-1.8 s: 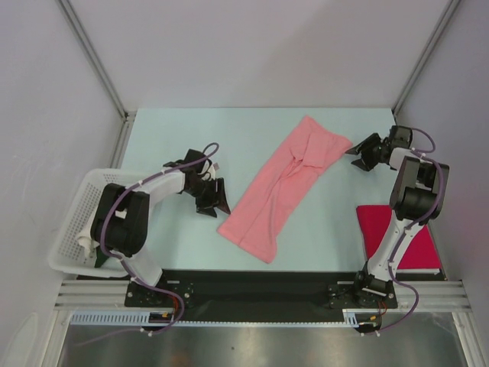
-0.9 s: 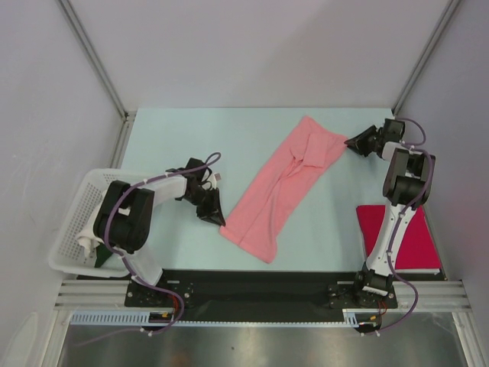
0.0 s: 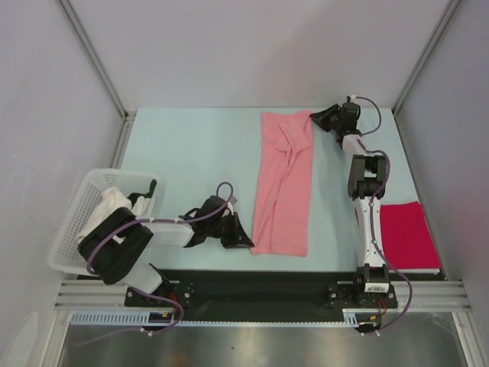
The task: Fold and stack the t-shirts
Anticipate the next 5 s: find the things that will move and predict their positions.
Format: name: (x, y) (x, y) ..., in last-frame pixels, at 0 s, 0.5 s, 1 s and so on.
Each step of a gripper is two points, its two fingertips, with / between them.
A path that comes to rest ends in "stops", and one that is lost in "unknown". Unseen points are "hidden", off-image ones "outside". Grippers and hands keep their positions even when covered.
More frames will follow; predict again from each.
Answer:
pink t-shirt: (285, 184) (285, 184) (285, 184) (285, 184) (287, 186) (288, 187) (290, 192) (290, 175) (289, 164) stops
robot's left gripper: (253, 245)/(253, 245) (256, 238)/(258, 238) (248, 243)/(256, 241) (247, 243)/(255, 242) (252, 244)/(257, 243) (261, 249)/(261, 249) (267, 255)/(267, 255) (276, 214)/(276, 214) (273, 165)/(273, 165) (268, 161)/(268, 161) (268, 162)/(268, 162)
robot's right gripper: (311, 117)/(311, 117) (319, 116)/(324, 124) (321, 176)/(330, 182) (311, 244)/(320, 250) (309, 248)/(313, 251) (317, 251)/(317, 251) (325, 259)/(325, 259) (326, 216)/(326, 216) (321, 165)/(321, 165) (316, 157)/(316, 157) (315, 160)/(315, 160)

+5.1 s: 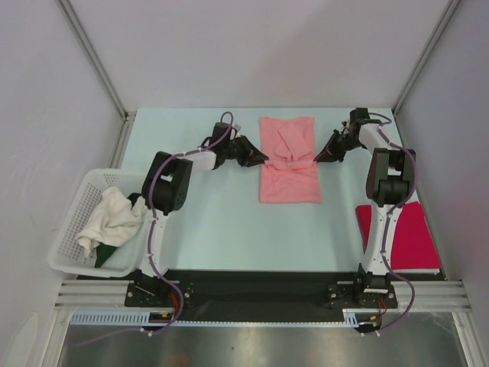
robot's left gripper: (266, 160)/(267, 159) (249, 167)/(251, 166) (244, 193)/(245, 192) (244, 196)/(246, 195) (253, 187)/(256, 186) (272, 184)/(274, 183) (262, 195)/(266, 193) (256, 159)/(260, 156) (259, 158)/(263, 156) (262, 155)/(262, 155) (260, 154)/(263, 152)
robot's right gripper: (316, 161)/(316, 161) (308, 167)/(317, 170) (288, 182)/(298, 183) (284, 162)/(294, 162) (298, 124)/(310, 127) (312, 179)/(312, 179) (319, 193)/(319, 193) (316, 160)/(322, 165) (314, 153)/(318, 157) stops

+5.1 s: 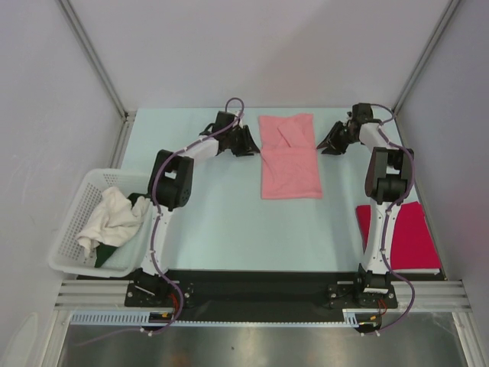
pink t-shirt: (290, 158) (290, 158) (290, 158) (290, 158) (290, 158) (290, 158) (290, 158) (291, 160) (290, 174) (288, 192) (289, 175)
robot's left gripper: (254, 153)/(259, 151) (246, 180)/(254, 175) (262, 204)/(268, 194) (263, 202)/(266, 194) (264, 199)/(265, 196) (263, 197)/(265, 194) (264, 194)/(264, 194) (264, 194)/(264, 194) (263, 214)/(263, 214) (257, 227)/(257, 227) (261, 174)/(261, 174)
robot's right gripper: (319, 149)/(323, 153) (327, 172)/(335, 180) (322, 193)/(326, 204) (323, 192)/(327, 202) (322, 190)/(325, 200) (320, 189)/(324, 200) (319, 191)/(322, 199) (320, 196)/(320, 196) (324, 211)/(324, 211) (320, 234)/(320, 234) (320, 182)/(320, 182)

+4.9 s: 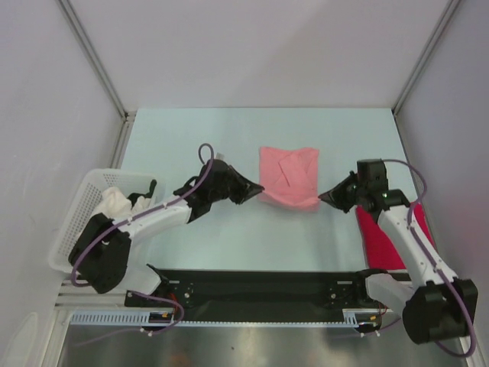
pink t-shirt: (289, 177) (289, 168) stops
robot's left gripper: (262, 188)/(262, 188) (264, 145)/(264, 145) (267, 137)/(267, 137) (268, 138)/(268, 138) (254, 133)/(261, 126) (277, 139)/(282, 134) (271, 140)/(277, 135) (282, 164)/(287, 161) (266, 177)/(272, 174) (257, 181)/(263, 177) (247, 180)/(256, 171)
robot's right gripper: (321, 197)/(321, 197) (320, 150)/(320, 150) (319, 147)/(319, 147) (321, 143)/(321, 143) (328, 142)/(334, 149) (303, 139)/(304, 141) (319, 145)/(320, 148) (293, 166)/(294, 168) (315, 172)/(316, 174) (309, 188)/(311, 191) (316, 187)/(322, 196)

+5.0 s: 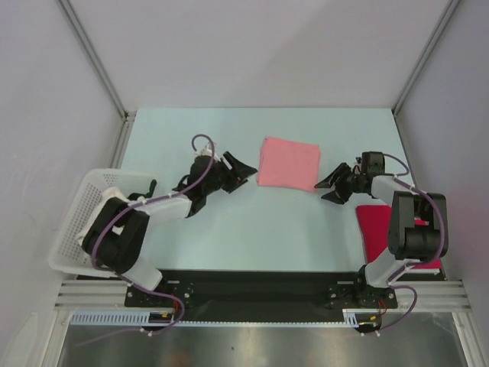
pink t-shirt: (289, 164) (289, 164) (290, 165) (293, 171) (293, 171) (292, 171) (290, 169) (290, 170) (290, 172) (289, 180) (317, 190)
robot's left gripper: (248, 180)/(256, 171) (277, 205)/(282, 193) (281, 198)/(284, 186) (292, 206)/(296, 194) (300, 203)/(304, 194) (302, 198)/(302, 198) (294, 187)/(294, 187) (293, 187)/(293, 187) (293, 186)/(293, 186) (284, 202)/(287, 194) (257, 222)/(264, 222)
robot's right gripper: (316, 187)/(322, 196) (313, 182)/(319, 192) (311, 191)/(312, 191) (315, 194)/(319, 203) (330, 184)/(334, 192) (329, 179)/(337, 193) (323, 165)/(332, 182) (313, 170)/(319, 188) (310, 170)/(314, 185) (316, 176)/(316, 176) (348, 168)/(348, 168)

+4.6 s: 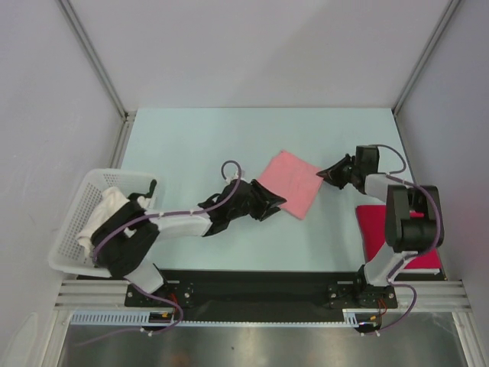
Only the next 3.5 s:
pink t-shirt: (289, 183) (328, 192) (361, 199) (384, 203) (392, 210) (399, 217) (401, 229) (402, 236)
robot's left gripper: (279, 207)/(284, 200) (250, 220)/(258, 221) (242, 226)/(248, 228) (242, 231)/(249, 233) (242, 235)/(248, 237) (242, 236)/(248, 238) (242, 240)/(248, 242) (238, 238)/(244, 241)
robot's right gripper: (319, 175)/(319, 175) (357, 173)/(357, 173) (396, 182)/(396, 182) (415, 182)/(415, 182) (431, 194)/(431, 194) (439, 195)/(439, 195) (443, 217)/(454, 246) (371, 177)/(396, 196)

